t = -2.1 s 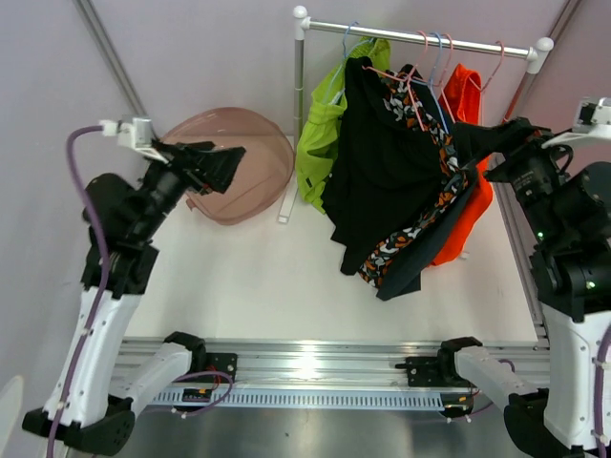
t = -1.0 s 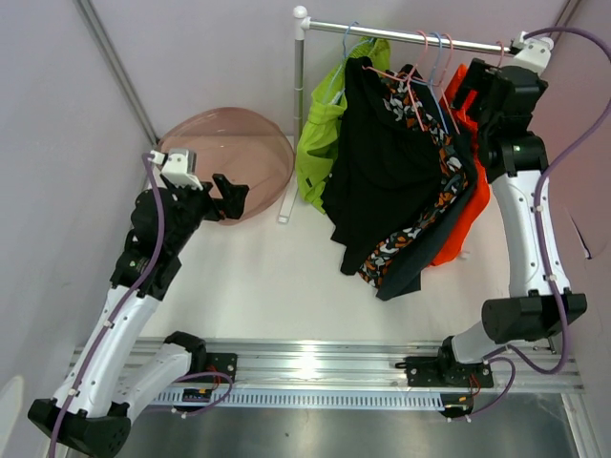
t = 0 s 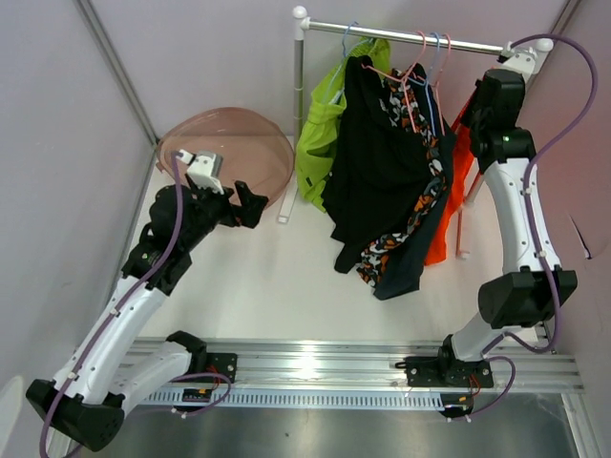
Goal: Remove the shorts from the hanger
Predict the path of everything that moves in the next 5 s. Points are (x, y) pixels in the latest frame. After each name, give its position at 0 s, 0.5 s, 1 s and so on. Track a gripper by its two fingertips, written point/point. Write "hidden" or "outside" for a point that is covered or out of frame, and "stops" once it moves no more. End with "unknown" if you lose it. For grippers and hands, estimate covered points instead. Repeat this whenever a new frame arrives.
orange shorts: (455, 174) (463, 164) (451, 180) (455, 190) (457, 197) (445, 206) (432, 210) (379, 180) (192, 135) (218, 125) (234, 176)
dark gray shorts: (420, 194) (421, 198) (416, 200) (418, 200) (420, 200) (417, 200) (412, 200) (400, 193) (391, 199) (413, 200) (418, 198)
orange camouflage shorts: (408, 179) (409, 182) (407, 182) (408, 182) (409, 182) (408, 181) (405, 179) (396, 173) (384, 175) (405, 175) (409, 176)
black shorts: (374, 169) (376, 170) (374, 170) (375, 170) (376, 170) (375, 170) (373, 170) (368, 167) (356, 168) (372, 170) (375, 170)
pink wire hanger: (485, 114) (502, 101) (485, 123) (489, 137) (491, 131) (477, 142) (470, 172) (478, 175) (454, 163) (459, 167) (471, 154)
pink wire hanger: (400, 84) (401, 85) (400, 85) (400, 85) (400, 85) (400, 85) (400, 85) (397, 84) (385, 82) (394, 83) (396, 83)
robot's left gripper: (234, 190)/(266, 197) (317, 185)/(340, 215) (424, 253)/(439, 294) (448, 241)/(462, 269) (446, 257)/(447, 258) (395, 284)/(396, 285) (433, 227)/(434, 227) (333, 119)/(335, 120) (177, 20)/(178, 19) (214, 31)/(214, 31) (205, 105)/(238, 98)
robot's right gripper: (478, 109)/(478, 109) (490, 102)/(491, 102) (467, 130)/(467, 130) (471, 143)/(471, 143) (476, 136)/(476, 136) (476, 115)/(476, 115) (459, 157)/(459, 157) (464, 154)/(464, 154) (444, 149)/(444, 149) (444, 158)/(444, 158) (463, 140)/(463, 140)

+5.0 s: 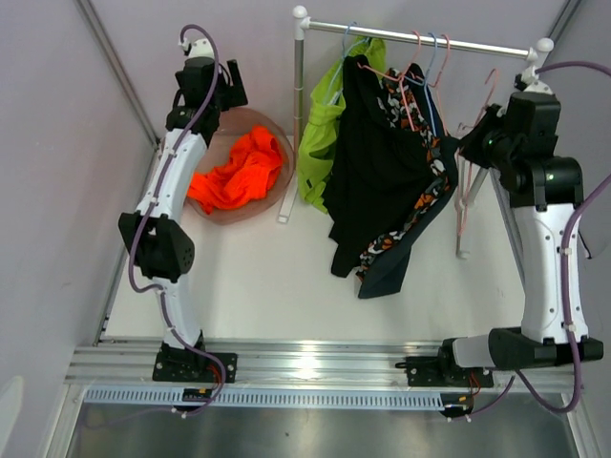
dark gray shorts: (418, 198) (422, 197) (424, 193) (429, 193) (430, 194) (430, 194) (422, 188) (420, 187) (432, 183) (435, 189) (434, 194)
pink wire hanger: (471, 156) (479, 119) (485, 119) (494, 114) (498, 116) stops
pink wire hanger: (434, 92) (436, 90) (436, 89) (438, 89) (438, 89) (438, 89) (441, 87) (450, 85) (476, 83) (480, 91) (476, 102)
robot's left gripper: (205, 99)/(238, 92) (196, 121)/(232, 114) (203, 122)/(238, 116) (213, 124)/(248, 120) (215, 124)/(251, 121) (216, 125)/(252, 122) (215, 125)/(251, 122) (235, 125)/(271, 129) (322, 141)/(348, 172) (416, 221)/(431, 260) (440, 220)/(447, 233)
robot's right gripper: (461, 143)/(461, 143) (472, 100)/(472, 101) (485, 101)/(485, 101) (488, 102)/(524, 124) (476, 87)/(507, 105) (438, 103)/(462, 116) (435, 109)/(443, 113) (441, 105)/(441, 105) (466, 107)/(466, 107) (466, 115)/(466, 115) (463, 123)/(463, 123)

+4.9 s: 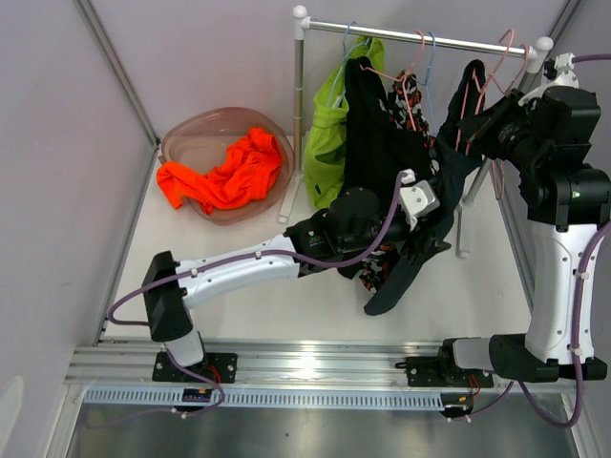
dark gray shorts: (434, 192) (430, 205) (416, 219) (373, 237) (248, 237) (224, 144) (227, 181) stops
orange camouflage shorts: (405, 185) (404, 182) (398, 175) (400, 181) (395, 189) (418, 182) stops
black shorts: (381, 172) (381, 169) (375, 164) (375, 164) (370, 163) (389, 168) (387, 168) (389, 168) (390, 168) (389, 168) (384, 168)
pink wire hanger: (477, 98) (471, 119) (472, 134) (482, 135) (482, 105) (476, 107) (472, 111) (469, 110) (466, 110) stops
robot's left gripper: (434, 212)/(450, 244) (408, 271)/(408, 271) (423, 232)/(423, 232) (384, 269)/(384, 269) (243, 104)/(243, 104) (220, 41)/(220, 41) (208, 106)/(238, 101) (198, 113)/(233, 106) (189, 124)/(226, 118) (197, 142)/(233, 138) (199, 143)/(234, 140)
robot's right gripper: (463, 123)/(463, 123) (462, 121)/(462, 121) (460, 141)/(460, 141) (472, 134)/(472, 134) (480, 101)/(480, 101) (469, 106)/(469, 106) (464, 113)/(464, 113) (465, 113)/(496, 135) (472, 90)/(502, 109) (427, 95)/(450, 109) (426, 107)/(432, 110)

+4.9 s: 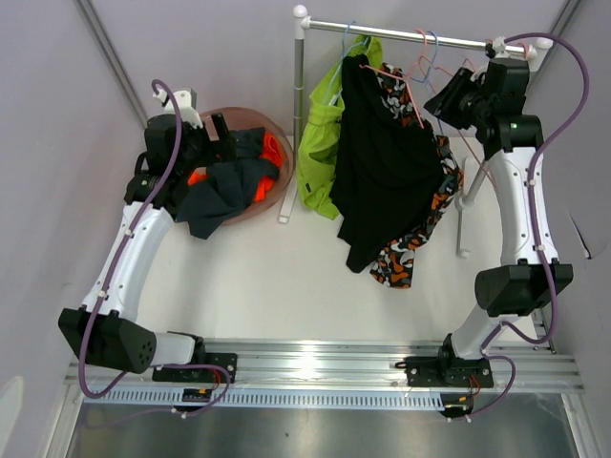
orange camouflage shorts: (416, 183) (403, 188) (418, 189) (426, 188) (424, 196) (413, 222) (416, 223) (420, 228) (304, 264) (234, 186) (243, 158)
black shorts: (386, 168) (373, 164) (381, 165) (384, 166) (384, 166) (376, 169) (378, 164) (383, 156) (385, 163) (395, 169) (395, 171)
pink wire hanger: (462, 110) (471, 112) (472, 114) (474, 114) (475, 114) (474, 114) (468, 112) (470, 110) (473, 110) (467, 111) (468, 114)
blue wire hanger: (425, 88) (431, 85) (459, 81) (472, 78) (470, 90) (458, 123) (461, 123) (475, 119) (486, 97) (474, 104) (470, 120)
robot's left gripper: (199, 144)/(234, 140) (219, 143)/(253, 145) (320, 163)/(343, 193) (402, 224)/(414, 258) (437, 226)/(438, 228) (396, 317)/(396, 317) (441, 254)/(441, 254) (382, 256)/(382, 256) (272, 176)/(272, 176) (229, 61)/(229, 61) (191, 37)/(191, 37)
robot's right gripper: (426, 106)/(434, 110) (426, 107)/(426, 107) (453, 104)/(453, 104) (461, 108)/(461, 108) (458, 121)/(458, 121) (459, 115)/(459, 115) (462, 123)/(462, 123) (486, 105)/(486, 105) (497, 90)/(497, 90) (479, 102)/(479, 102) (476, 117)/(476, 117)

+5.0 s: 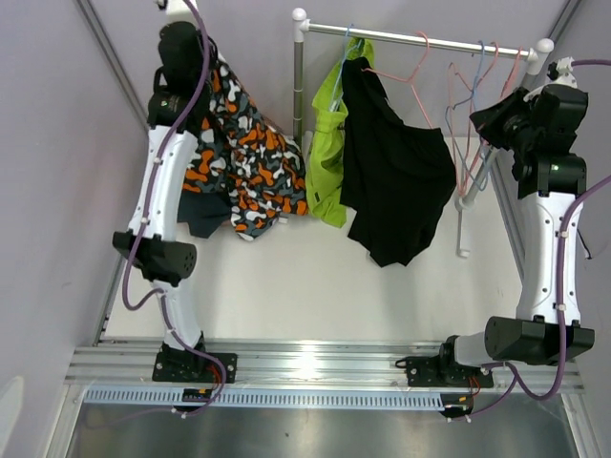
orange camouflage shorts: (244, 156) (243, 172) stops
black shorts: (395, 171) (396, 170) (396, 170) (396, 170) (394, 170) (381, 167) (388, 159) (397, 173) (399, 178) (370, 225) (381, 203)
lime green shorts: (340, 134) (340, 134) (340, 134) (340, 134) (340, 134) (343, 135) (343, 135) (343, 135) (343, 138) (342, 140) (342, 146)
pink wire hanger: (406, 82) (406, 82) (407, 80) (407, 80) (406, 81) (402, 80) (421, 64) (430, 76) (435, 92) (434, 113) (458, 132)
robot's left gripper: (192, 43)/(192, 43) (190, 121)/(221, 116) (199, 98)/(240, 96) (219, 154)/(256, 157) (222, 162)/(258, 168) (230, 167)/(265, 175) (328, 190)/(348, 223) (402, 214)/(418, 248) (406, 260)/(406, 260) (382, 289)/(382, 289) (383, 158)/(383, 158)
robot's right gripper: (475, 117)/(475, 117) (471, 118)/(474, 121) (469, 116)/(498, 138) (433, 72)/(456, 85) (399, 95)/(419, 104) (399, 101)/(399, 101) (411, 87)/(411, 87) (422, 100)/(422, 100) (426, 106)/(426, 106) (428, 107)/(428, 107) (459, 123)/(459, 123)

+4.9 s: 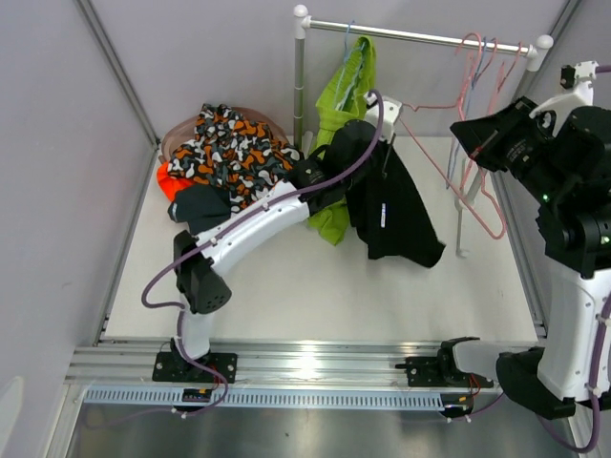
black shorts: (390, 205) (312, 189) (177, 149) (213, 156) stops
lime green shorts: (342, 145) (344, 151) (344, 155) (344, 156) (344, 156) (344, 156) (344, 156) (344, 156) (346, 156) (353, 150) (359, 172)
pink wire hanger: (458, 135) (452, 107) (452, 95) (443, 109) (440, 112) stops
blue wire hanger: (347, 69) (347, 69) (347, 69) (347, 69) (347, 69) (347, 69) (347, 69) (347, 69) (351, 67) (364, 51) (377, 63)
robot's left gripper: (389, 153)/(389, 153) (305, 140)/(305, 140) (206, 38)/(206, 38) (243, 124)/(253, 123) (225, 128)/(258, 127) (212, 129)/(248, 130) (217, 163)/(251, 166) (220, 173)/(252, 177) (237, 177)/(268, 186) (299, 184)/(323, 208) (352, 197)/(353, 198)
robot's right gripper: (456, 124)/(456, 124) (449, 93)/(449, 93) (452, 83)/(452, 83) (442, 100)/(442, 100) (428, 94)/(454, 112) (411, 74)/(444, 89) (329, 83)/(360, 91) (322, 90)/(341, 96) (325, 97)/(325, 97) (336, 83)/(336, 83) (348, 98)/(348, 98)

